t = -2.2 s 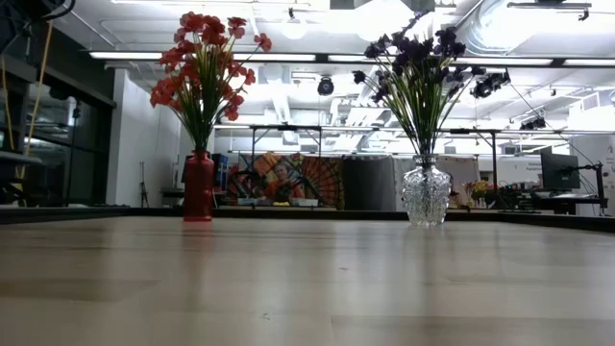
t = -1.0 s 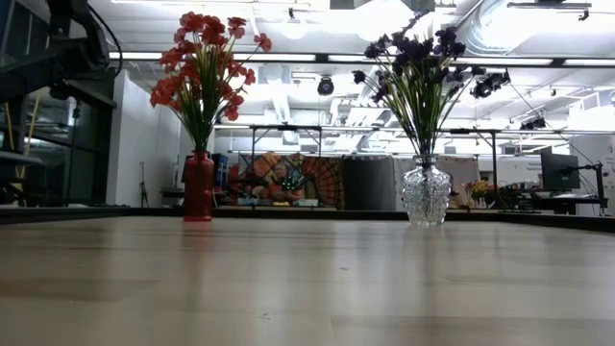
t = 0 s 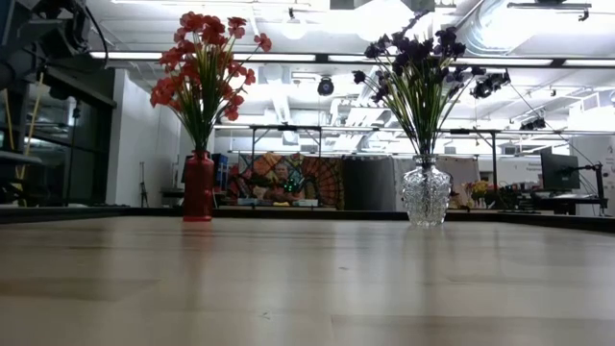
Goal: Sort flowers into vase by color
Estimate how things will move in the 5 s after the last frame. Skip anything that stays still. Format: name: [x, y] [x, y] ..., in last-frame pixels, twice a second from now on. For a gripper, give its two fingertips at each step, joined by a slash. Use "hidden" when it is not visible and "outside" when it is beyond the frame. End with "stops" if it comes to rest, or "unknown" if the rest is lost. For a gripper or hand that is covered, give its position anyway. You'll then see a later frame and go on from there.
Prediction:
robot's right gripper: outside outside outside outside outside outside outside/[435, 2] [330, 44]/[337, 84] [348, 53]/[350, 90] [352, 55]/[351, 91] [315, 43]/[314, 88]

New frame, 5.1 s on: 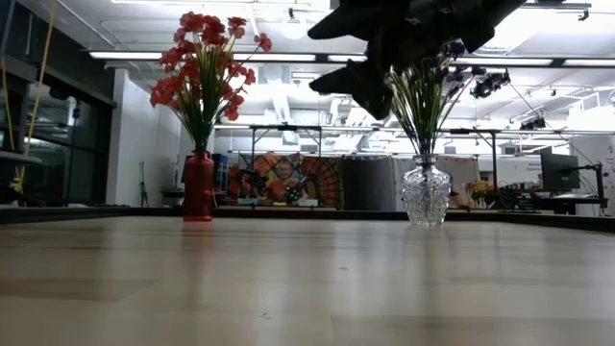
robot's right gripper: [313, 39]/[313, 85] [307, 34]/[307, 79] [310, 46]/[310, 87] [323, 78]/[323, 111] [315, 89]/[319, 118] [308, 88]/[314, 114] [307, 91]/[314, 116] [307, 93]/[315, 117] [306, 95]/[315, 118] [307, 95]/[316, 119] [310, 99]/[318, 122]

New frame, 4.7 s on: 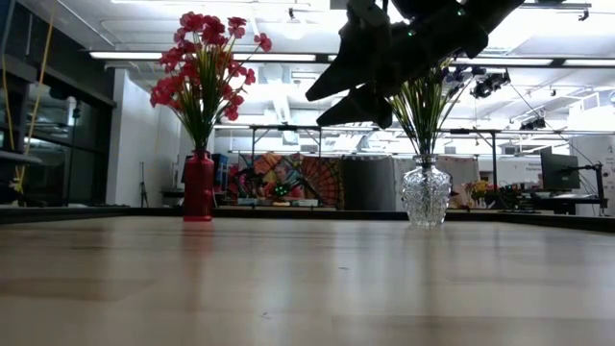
robot's left gripper: outside outside outside outside [186, 25]/[186, 25] [180, 15]/[180, 15] outside outside outside outside [79, 8]/[78, 8]
robot's right gripper: [309, 99]/[318, 122] [310, 93]/[316, 119] [313, 69]/[318, 100] [377, 12]/[377, 31] [429, 4]/[429, 4] [498, 16]/[498, 16] [489, 69]/[489, 69] [514, 160]/[514, 160] stops

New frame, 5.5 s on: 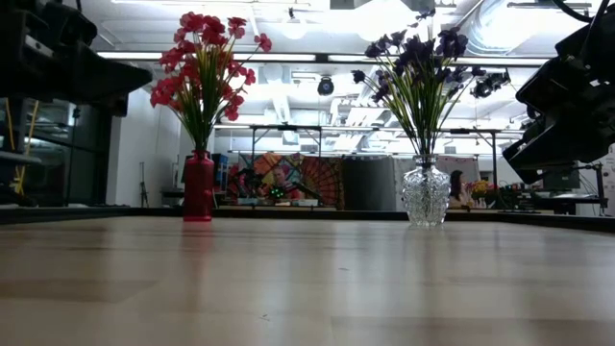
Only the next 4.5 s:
robot's right gripper: [513, 163]/[513, 163] [513, 163]/[513, 163] [513, 163]/[513, 163] [483, 84]/[483, 84] [479, 87]/[479, 87] [478, 93]/[478, 93] stops

